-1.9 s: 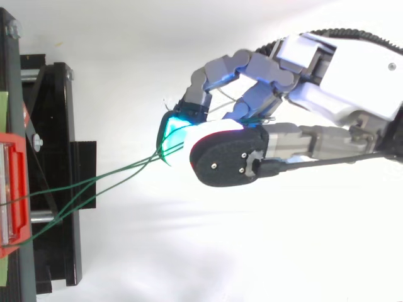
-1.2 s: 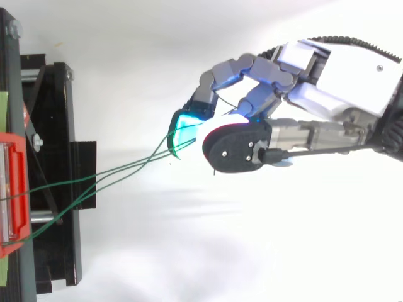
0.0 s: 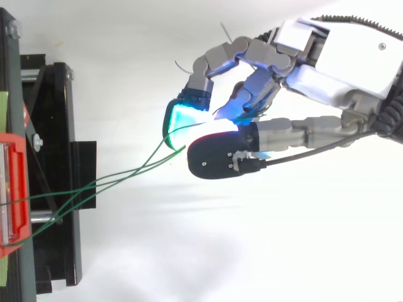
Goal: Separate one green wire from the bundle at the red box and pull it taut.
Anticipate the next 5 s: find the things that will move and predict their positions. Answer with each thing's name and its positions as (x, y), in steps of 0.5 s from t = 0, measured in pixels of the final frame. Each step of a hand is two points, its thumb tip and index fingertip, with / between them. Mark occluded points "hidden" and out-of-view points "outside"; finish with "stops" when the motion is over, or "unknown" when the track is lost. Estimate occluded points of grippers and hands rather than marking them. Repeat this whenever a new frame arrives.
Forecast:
green wire: (139, 169) (139, 189) (139, 179) (139, 175) (139, 173) (139, 167) (139, 167) (139, 172) (139, 175) (139, 171) (139, 169)
green wire: (139, 172) (139, 193) (139, 180) (139, 178) (139, 176) (139, 171) (139, 169) (139, 175) (139, 178) (139, 175) (139, 173)
green wire: (142, 167) (142, 176) (142, 169) (142, 171) (142, 169) (142, 166) (142, 165) (142, 168) (142, 174) (142, 173) (142, 170)
robot hand: (184, 155)/(178, 151) (190, 170)/(177, 155) (187, 168)/(177, 155) (180, 150)/(180, 155) (184, 151)/(180, 155) (186, 121)/(185, 150) (186, 137)/(185, 148) (183, 144)/(185, 150) (181, 144)/(186, 151) (180, 138)/(187, 147) (182, 135)/(189, 142)

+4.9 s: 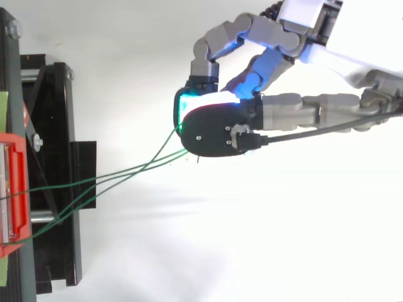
green wire: (139, 167) (139, 179) (139, 174) (139, 179) (139, 174) (139, 177) (139, 175) (139, 172) (139, 173) (139, 178) (139, 174)
green wire: (139, 171) (139, 181) (139, 176) (139, 181) (139, 178) (139, 180) (139, 176) (139, 176) (139, 177) stops
green wire: (142, 169) (142, 174) (142, 173) (142, 180) (142, 180) (142, 178) (142, 174) (142, 177) (142, 176) (142, 191) (142, 196)
robot hand: (180, 128)/(188, 142) (190, 160)/(192, 144) (183, 139)/(190, 148) (185, 160)/(188, 154) (184, 144)/(189, 153) (183, 152)/(188, 154) (184, 155)/(188, 150) (182, 143)/(188, 152) (181, 140)/(188, 153) (183, 152)/(187, 154) (185, 158)/(186, 154)

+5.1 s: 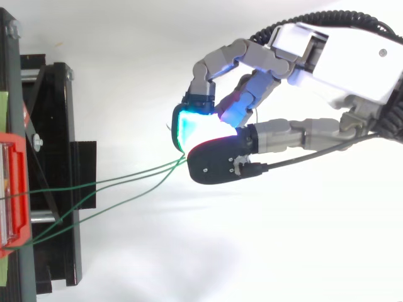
green wire: (139, 172) (139, 171) (139, 159) (139, 140) (139, 134) (139, 137) (139, 150) (139, 151) (139, 152) (139, 164) (139, 155)
green wire: (139, 178) (139, 176) (139, 165) (139, 150) (139, 146) (139, 149) (139, 163) (139, 166) (139, 169) (139, 177) (139, 173)
green wire: (142, 194) (142, 189) (142, 179) (142, 170) (142, 167) (142, 168) (142, 176) (142, 177) (142, 179) stops
robot hand: (185, 158)/(186, 154) (188, 153)/(186, 153) (191, 159)/(189, 143) (190, 150)/(190, 142) (190, 148)/(190, 142) (192, 144)/(191, 142) (194, 146)/(191, 143) (193, 150)/(191, 142) (192, 154)/(191, 142) (195, 154)/(193, 141) (198, 148)/(195, 142)

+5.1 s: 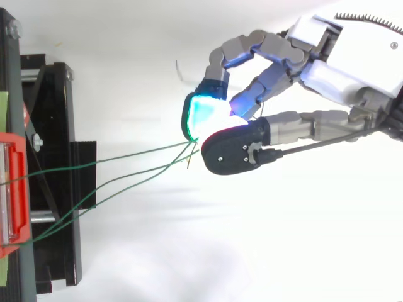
green wire: (139, 153) (139, 150) (139, 148) (139, 144) (139, 138) (139, 137) (139, 142) (139, 158) (139, 166) stops
green wire: (139, 172) (139, 170) (139, 167) (139, 166) (139, 166) (139, 164) (139, 171) (139, 176) (139, 179) stops
green wire: (142, 182) (142, 180) (142, 178) (142, 176) (142, 173) (142, 171) (142, 172) (142, 187) (142, 195) (142, 192) (142, 190)
robot hand: (198, 147)/(195, 142) (196, 137)/(195, 141) (200, 128)/(192, 139) (204, 130)/(190, 140) (207, 150)/(191, 145) (194, 147)/(186, 148) (190, 142)/(185, 145) (188, 143)/(186, 146) (190, 154)/(187, 148) (193, 158)/(187, 148) (195, 162)/(187, 149)

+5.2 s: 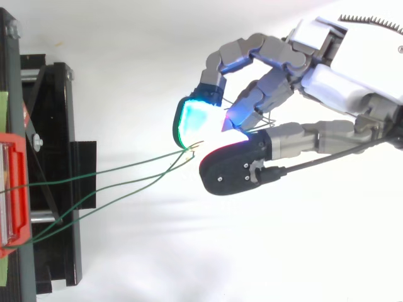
green wire: (139, 163) (139, 162) (139, 163) (139, 165) (139, 163) (139, 165) (139, 155) (139, 151) (139, 151) (139, 151) (139, 157)
robot hand: (196, 164)/(188, 149) (193, 164)/(186, 150) (194, 168)/(185, 150) (195, 169)/(186, 151) (191, 155)/(188, 151) (194, 160)/(189, 151) (196, 151)/(185, 151) (194, 149)/(183, 151) (191, 154)/(181, 153) (188, 159)/(180, 154) (184, 160)/(180, 155)

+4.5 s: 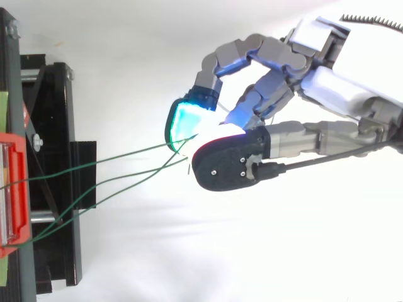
green wire: (139, 151) (139, 157) (139, 157) (139, 156) (139, 154) (139, 152) (139, 153) (139, 161) (139, 167) (139, 164) (139, 160)
green wire: (139, 174) (139, 181) (139, 184) (139, 186) (139, 185) (139, 185) (139, 186) (139, 188) stops
green wire: (142, 181) (142, 184) (142, 187) (142, 189) (142, 190) (142, 190) (142, 192) (142, 190) (142, 190) (142, 195) (142, 194)
robot hand: (188, 159)/(180, 154) (184, 160)/(180, 155) (187, 171)/(181, 157) (192, 182)/(182, 158) (191, 177)/(184, 161) (190, 172)/(186, 164) (190, 167)/(188, 166) (188, 164)/(190, 167) (188, 167)/(191, 167) (194, 185)/(193, 168) (192, 176)/(191, 167)

